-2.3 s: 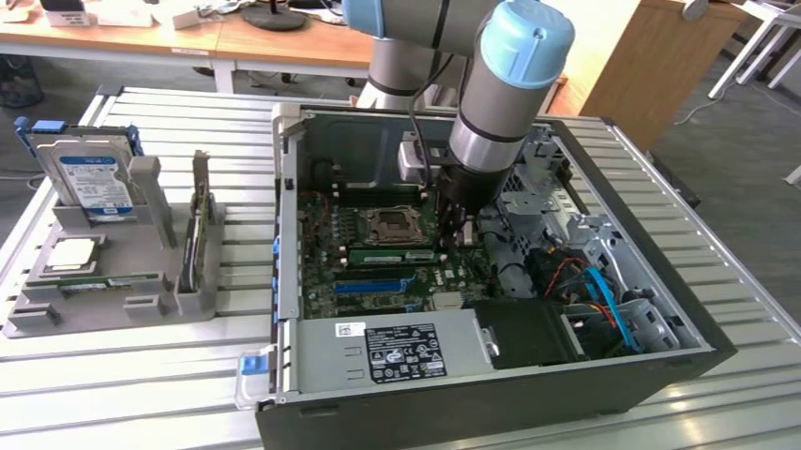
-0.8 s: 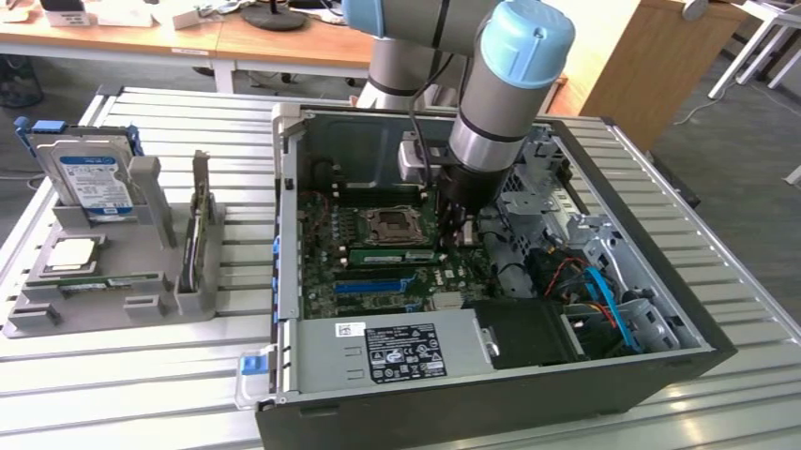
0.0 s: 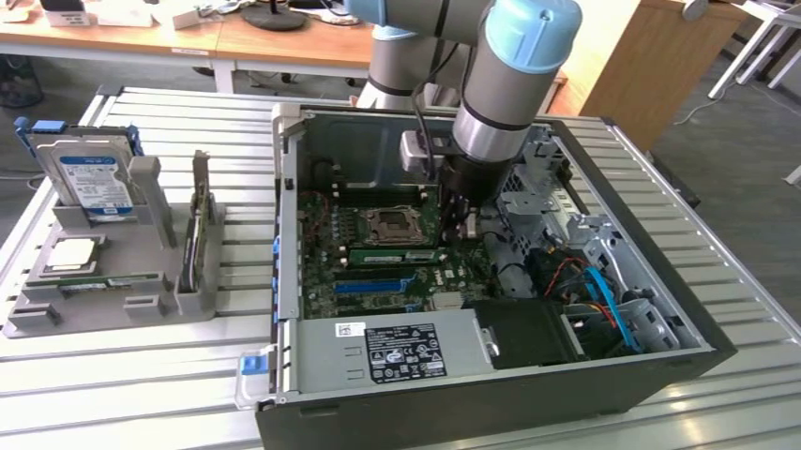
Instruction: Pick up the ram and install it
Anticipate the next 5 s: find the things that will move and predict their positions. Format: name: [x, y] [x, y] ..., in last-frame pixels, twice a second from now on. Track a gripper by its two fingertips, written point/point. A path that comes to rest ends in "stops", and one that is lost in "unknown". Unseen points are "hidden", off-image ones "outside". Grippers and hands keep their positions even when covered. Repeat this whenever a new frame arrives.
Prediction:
black robot gripper: [447, 244]/[463, 240] [446, 243]/[462, 239] [444, 243]/[461, 239] [436, 243]/[452, 239] [427, 243]/[443, 239] [418, 243]/[433, 239] [408, 243]/[423, 239] [397, 244]/[411, 240] [390, 244]/[404, 240] [385, 244]/[398, 240] [381, 244]/[393, 240]

